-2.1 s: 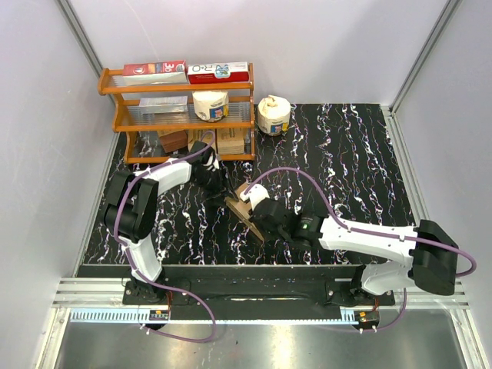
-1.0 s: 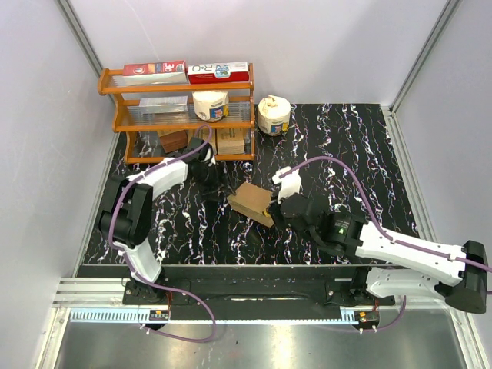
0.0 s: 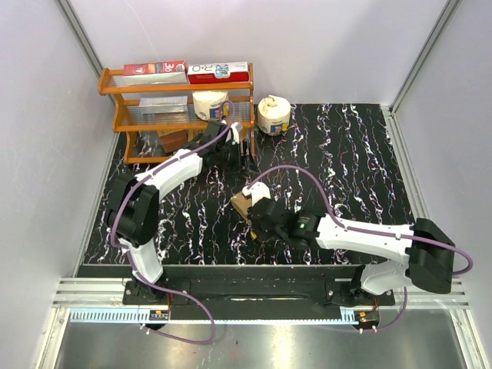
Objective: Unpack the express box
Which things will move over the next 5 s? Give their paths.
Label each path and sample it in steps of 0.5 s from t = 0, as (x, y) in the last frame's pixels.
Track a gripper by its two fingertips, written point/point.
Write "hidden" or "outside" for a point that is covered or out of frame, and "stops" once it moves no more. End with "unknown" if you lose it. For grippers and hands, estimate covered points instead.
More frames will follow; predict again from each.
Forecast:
brown cardboard express box: (253, 211) (257, 209) (265, 213) (266, 215) (265, 214) (264, 214) (256, 209) (249, 208) stops
yellow utility knife: (256, 234) hidden hidden hidden hidden hidden (280, 201) (278, 196) (262, 203) (236, 224) hidden
left gripper: (243, 172)/(257, 169) (250, 184)/(264, 179) (240, 203)/(255, 200) (239, 215)/(252, 211) (246, 203)/(257, 202) (245, 207)/(255, 206) (231, 208)/(244, 206) (229, 211)/(239, 206) (226, 188)/(238, 184) (243, 171)/(256, 169) (244, 178)/(257, 175)
right gripper: (252, 232)/(257, 229) (259, 228)/(263, 222) (277, 212)/(280, 206) (275, 202)/(278, 197) (275, 200)/(278, 194) (276, 200)/(279, 195) (276, 204)/(278, 197) (274, 198)/(274, 192) (260, 207)/(259, 200) (234, 227)/(236, 221) (244, 230)/(247, 224)

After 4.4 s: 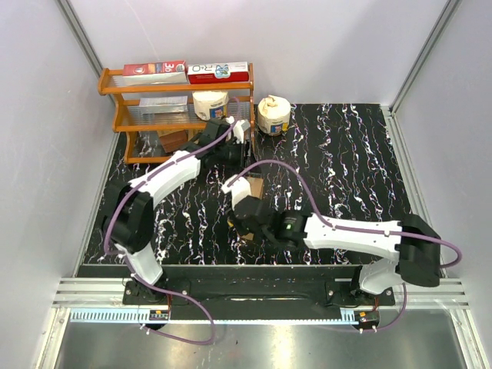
brown cardboard express box: (249, 208) (251, 209) (254, 211) (258, 211) (261, 212) (258, 214) (245, 212) stops
yellow utility knife: (236, 224) hidden hidden hidden hidden hidden hidden (289, 204) (298, 208) stops
left gripper: (243, 171)/(256, 168) (244, 177)/(257, 174) (245, 183)/(258, 180) (245, 186)/(258, 187) (242, 191)/(255, 193) (239, 197)/(252, 199) (237, 199)/(249, 201) (240, 202)/(253, 197) (244, 216)/(262, 198) (250, 220)/(268, 201) (247, 217)/(260, 199)
right gripper: (232, 227)/(234, 221) (242, 229)/(246, 224) (253, 232)/(257, 227) (265, 234)/(269, 229) (270, 232)/(273, 226) (275, 213)/(278, 207) (271, 204)/(274, 198) (285, 206)/(286, 200) (294, 210)/(295, 204) stops

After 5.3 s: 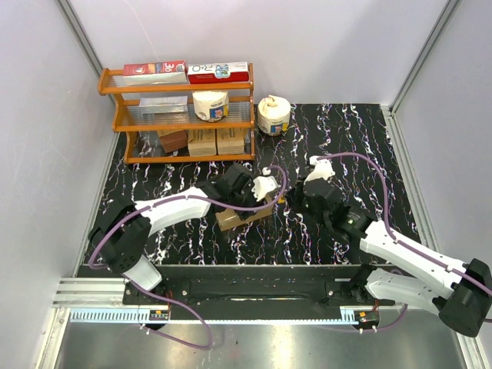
yellow utility knife: (290, 201) (288, 197) (287, 197) (286, 197) (285, 197) (286, 198) (287, 198) (286, 200) (294, 225) (289, 208) (285, 195)
right gripper: (288, 204)/(288, 198) (288, 200)/(288, 194) (287, 200)/(287, 194) (286, 200)/(286, 194) (285, 200)/(285, 194) (286, 201)/(286, 194) (287, 201)/(287, 195) (285, 204)/(285, 197) (294, 228)/(291, 221) (290, 211)/(289, 205) (286, 198)/(286, 192)

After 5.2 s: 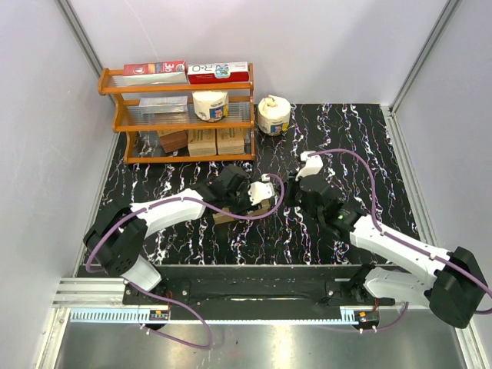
yellow utility knife: (284, 195) (283, 195) (284, 198) (285, 200) (285, 201) (289, 204) (292, 205) (289, 202) (281, 213) (274, 208) (255, 188)
left gripper: (243, 214)/(250, 198) (243, 214)/(250, 198) (243, 214)/(250, 198) (243, 215)/(251, 199) (243, 216)/(253, 200) (243, 216)/(254, 200) (242, 218)/(259, 202) (235, 209)/(257, 196) (219, 171)/(233, 165) (209, 188)/(223, 186) (215, 217)/(223, 202)
right gripper: (284, 198)/(284, 192) (284, 198)/(284, 192) (285, 201)/(285, 195) (287, 203)/(287, 197) (288, 204)/(288, 198) (290, 207)/(290, 201) (290, 208)/(291, 201) (288, 205)/(288, 199) (281, 216)/(279, 210) (273, 211)/(271, 204) (254, 191)/(252, 185)

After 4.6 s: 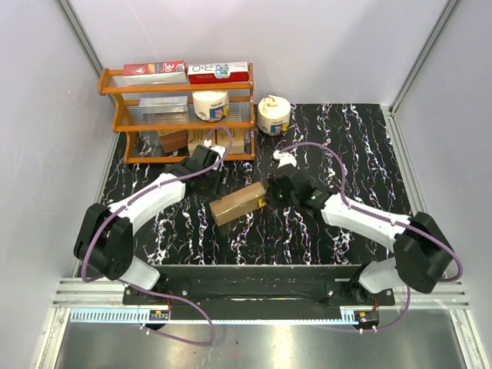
brown cardboard express box: (238, 203) (233, 202) (233, 202) (233, 202) (237, 202) (244, 202) (251, 200) (253, 200) (254, 200) (254, 201) (254, 204)
yellow utility knife: (269, 201) (249, 183) (239, 198) (229, 213) hidden hidden hidden (294, 212) (299, 210) (303, 204) (298, 196)
left gripper: (209, 198)/(222, 194) (218, 224)/(224, 205) (222, 198)/(231, 186) (226, 172)/(238, 167) (232, 168)/(246, 167) (238, 178)/(252, 179) (234, 186)/(248, 187) (239, 192)/(253, 191) (250, 200)/(267, 190) (254, 210)/(271, 192) (247, 215)/(258, 196)
right gripper: (268, 204)/(266, 198) (248, 186)/(247, 180) (238, 201)/(238, 195) (227, 216)/(228, 210) (233, 225)/(235, 220) (249, 230)/(253, 225) (265, 221)/(268, 215) (284, 214)/(286, 207) (297, 213)/(297, 207) (301, 207)/(301, 201) (296, 199)/(297, 193)

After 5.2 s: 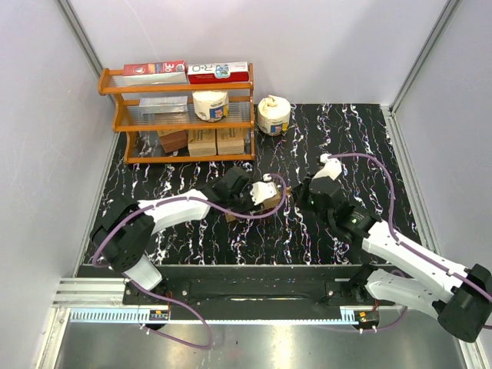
brown cardboard express box: (253, 203) (251, 202) (248, 208) (247, 211) (247, 211) (247, 211) (247, 211) (246, 211) stops
yellow utility knife: (296, 192) (291, 188) (286, 187) (285, 190) (288, 195) (288, 194) (286, 193) (283, 192) (285, 198) (287, 212) (292, 211)
left gripper: (247, 213)/(255, 195) (243, 214)/(252, 196) (236, 219)/(250, 207) (233, 221)/(249, 212) (233, 221)/(249, 212) (233, 221)/(249, 212) (233, 221)/(249, 212) (233, 221)/(249, 212) (233, 221)/(252, 210) (234, 221)/(253, 209) (233, 222)/(254, 207)
right gripper: (294, 195)/(294, 189) (288, 191)/(289, 184) (283, 190)/(285, 184) (283, 193)/(284, 187) (285, 198)/(286, 192) (285, 197)/(285, 190) (283, 196)/(284, 190) (281, 195)/(281, 188) (283, 201)/(284, 194) (286, 214)/(289, 208) (291, 214)/(294, 208)

